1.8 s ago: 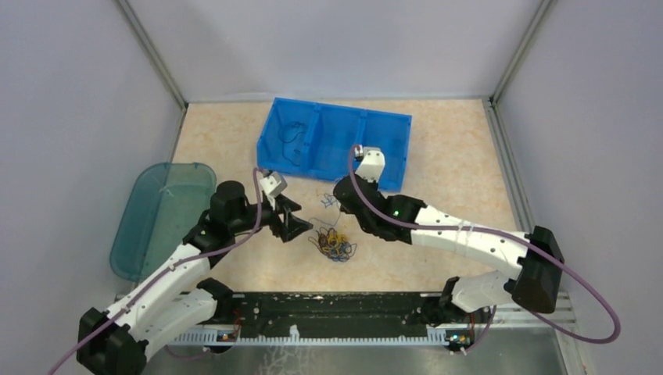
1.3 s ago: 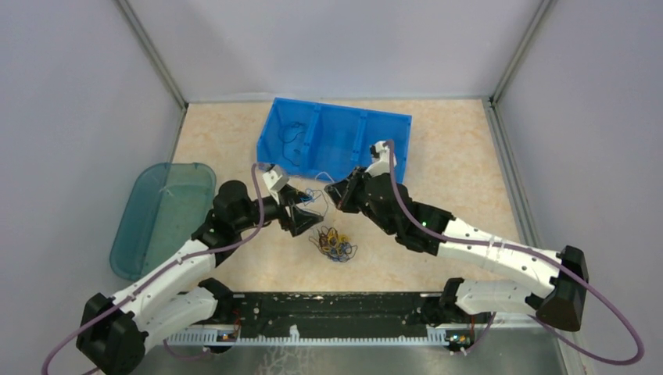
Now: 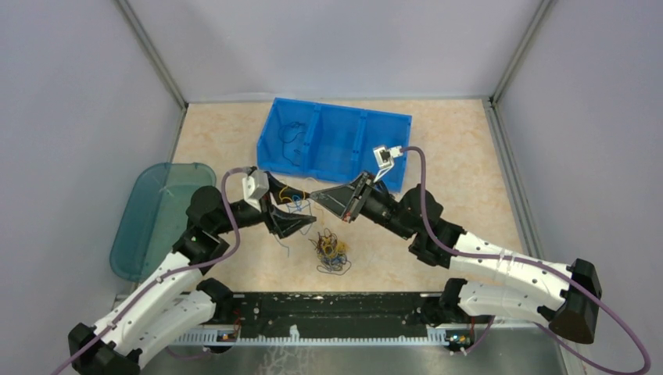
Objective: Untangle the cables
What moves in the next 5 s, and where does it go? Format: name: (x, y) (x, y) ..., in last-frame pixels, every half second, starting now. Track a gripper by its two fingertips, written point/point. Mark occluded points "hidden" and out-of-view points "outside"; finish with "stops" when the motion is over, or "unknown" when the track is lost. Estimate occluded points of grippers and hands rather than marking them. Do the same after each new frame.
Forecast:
tangled cable bundle: (330, 252) (326, 259) (322, 264) (324, 263) (324, 263) (329, 259) (334, 255) (338, 251) stops
blue cable: (295, 214) (299, 220) (293, 225) (295, 234) (298, 245) (296, 247) (286, 235) (274, 219) (254, 180) (263, 180) (290, 160)
white cable: (308, 197) (308, 203) (303, 205) (303, 208) (304, 209) (312, 200) (319, 190) (324, 181) (315, 165) (352, 173) (354, 181)
yellow cable: (295, 198) (294, 201) (291, 200) (293, 207) (295, 209) (297, 205) (301, 200) (305, 194) (316, 188) (329, 193) (329, 194)
robot's left gripper: (310, 195)/(316, 217) (312, 199)/(316, 220) (311, 196)/(314, 216) (310, 205)/(311, 225) (311, 216)/(311, 219) (306, 220)/(306, 220) (286, 191)/(286, 191) (271, 190)/(271, 190) (243, 149)/(243, 149) (257, 132)/(257, 132) (317, 124)/(317, 124)
robot's right gripper: (311, 192)/(312, 192) (312, 195)/(312, 195) (305, 198)/(305, 198) (310, 194)/(310, 194) (311, 196)/(311, 195) (326, 184)/(326, 184) (346, 181)/(346, 181) (358, 172)/(359, 172) (382, 174)/(383, 174) (393, 177)/(393, 177) (380, 183)/(380, 183)

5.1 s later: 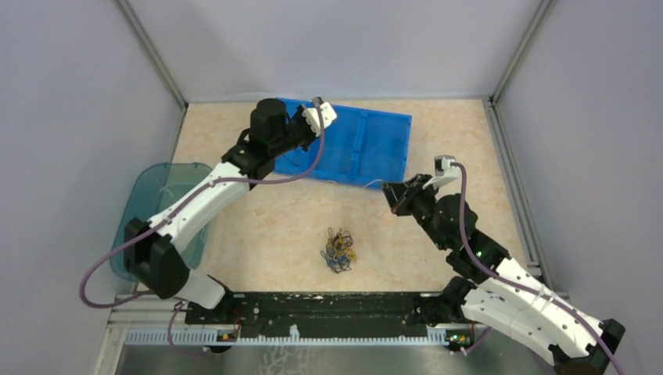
tangled cable bundle: (338, 251) (338, 251) (338, 251) (338, 248) (341, 236) (343, 217) (329, 240) (324, 232) (320, 243) (317, 243) (314, 240)
white cable: (354, 183) (354, 183) (352, 182) (335, 174) (328, 164) (327, 154) (319, 157) (314, 167) (325, 189) (318, 196) (316, 192)
yellow cable: (329, 194) (329, 194) (328, 194) (306, 199) (301, 197) (310, 179) (315, 182) (306, 192) (300, 198) (296, 201) (294, 194)
robot's left gripper: (324, 121)/(324, 121) (331, 91)/(345, 113) (314, 101)/(329, 128) (315, 190)/(316, 221) (330, 193)/(334, 218) (333, 185)/(339, 208) (335, 185)/(339, 205) (333, 202)/(333, 202) (326, 192)/(326, 192) (324, 189)/(324, 189) (326, 183)/(326, 183)
robot's right gripper: (382, 182)/(383, 182) (384, 179)/(385, 179) (377, 177)/(377, 177) (349, 162)/(349, 162) (338, 150)/(338, 150) (336, 139)/(336, 139) (319, 141)/(319, 141) (314, 149)/(313, 147) (341, 191)/(352, 167) (311, 209)/(320, 189) (293, 213)/(299, 199)

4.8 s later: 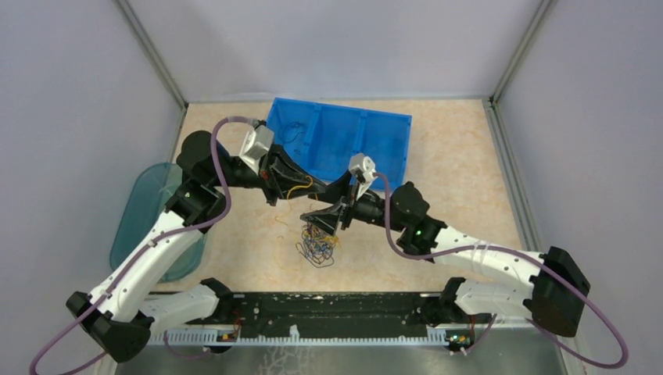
tangled cable bundle: (317, 243) (310, 234) (304, 248) stops
white cable: (316, 197) (315, 186) (308, 165) (303, 174) (317, 176) (356, 157) (383, 146) (390, 143) (386, 144) (371, 147) (365, 147)
yellow cable: (294, 200) (293, 186) (274, 171) (295, 174) (317, 174) (356, 134) (362, 136) (353, 149) (347, 155) stops
robot's left gripper: (326, 186)/(326, 186) (324, 173)/(324, 173) (313, 148)/(313, 148) (324, 153)/(324, 153) (337, 157)/(337, 157) (375, 120)/(375, 120) (393, 109)/(393, 110) (389, 113)/(396, 136) (369, 113)/(372, 137) (262, 115)/(281, 125) (241, 119)/(261, 125)
robot's right gripper: (300, 214)/(307, 195) (292, 210)/(298, 199) (312, 230)/(319, 222) (331, 209)/(350, 190) (351, 179)/(377, 165) (410, 173)/(437, 179) (411, 171)/(437, 178) (408, 171)/(434, 177) (400, 160)/(425, 166) (363, 123)/(382, 129) (368, 124)/(380, 132)

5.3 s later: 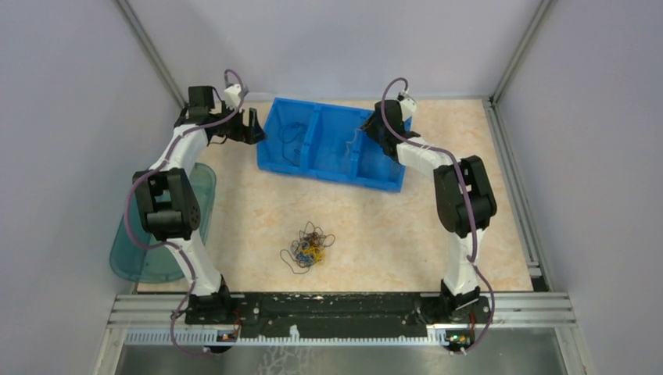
robot's right gripper: (364, 124)/(372, 131) (366, 124)/(367, 125) (376, 138)/(377, 138) (359, 116)/(374, 123) (346, 123)/(361, 115) (350, 134)/(359, 128) (351, 132)/(358, 127) (352, 128)/(360, 122) (356, 127)/(361, 124) (366, 125)/(367, 125) (371, 119)/(384, 118)

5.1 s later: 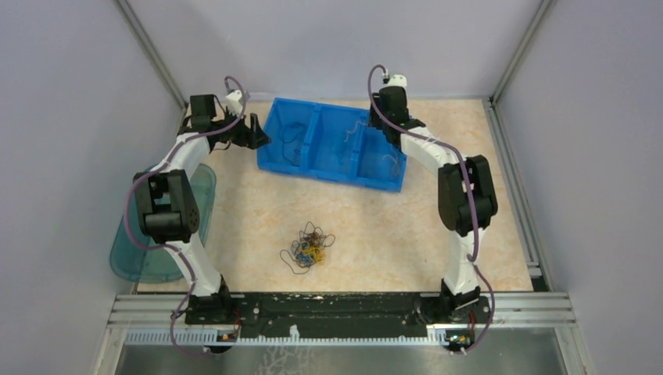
robot's left gripper: (254, 134)/(270, 139) (253, 133)/(269, 139) (251, 135)/(266, 141) (251, 136)/(266, 142) (252, 137)/(266, 142) (253, 139)/(267, 144) (266, 130)/(279, 139) (310, 118)/(319, 134) (331, 132)/(337, 146) (340, 135)/(345, 147) (343, 143)/(344, 144)
robot's right gripper: (372, 117)/(385, 118) (369, 120)/(379, 124) (372, 116)/(375, 118) (371, 115)/(374, 117) (377, 132)/(378, 132) (380, 141)/(380, 141) (378, 123)/(390, 127) (369, 114)/(383, 118) (365, 123)/(372, 131) (365, 124)/(368, 128) (369, 130)/(369, 130)

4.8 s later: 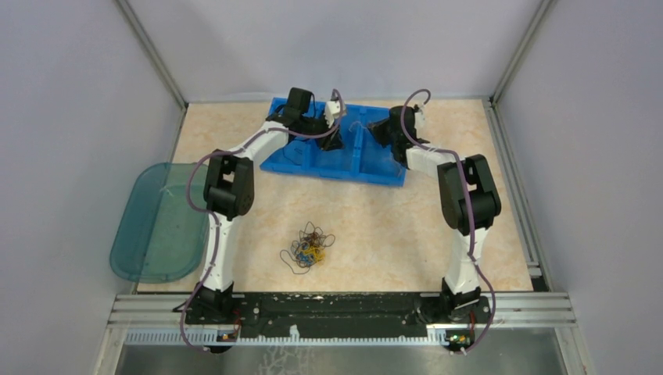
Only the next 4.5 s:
robot's left gripper: (342, 139)/(345, 147) (342, 149)/(342, 149) (341, 148)/(341, 148) (337, 132)/(342, 148) (345, 130)/(347, 148) (349, 139)/(349, 144) (345, 146)/(345, 146) (338, 145)/(338, 145) (327, 124)/(327, 124) (333, 132)/(335, 134)
robot's right gripper: (367, 127)/(368, 127) (374, 128)/(375, 128) (396, 110)/(396, 110) (389, 119)/(389, 119) (373, 121)/(373, 121) (366, 118)/(366, 119) (371, 114)/(372, 114) (395, 104)/(395, 104) (389, 118)/(389, 119) (379, 123)/(380, 124)

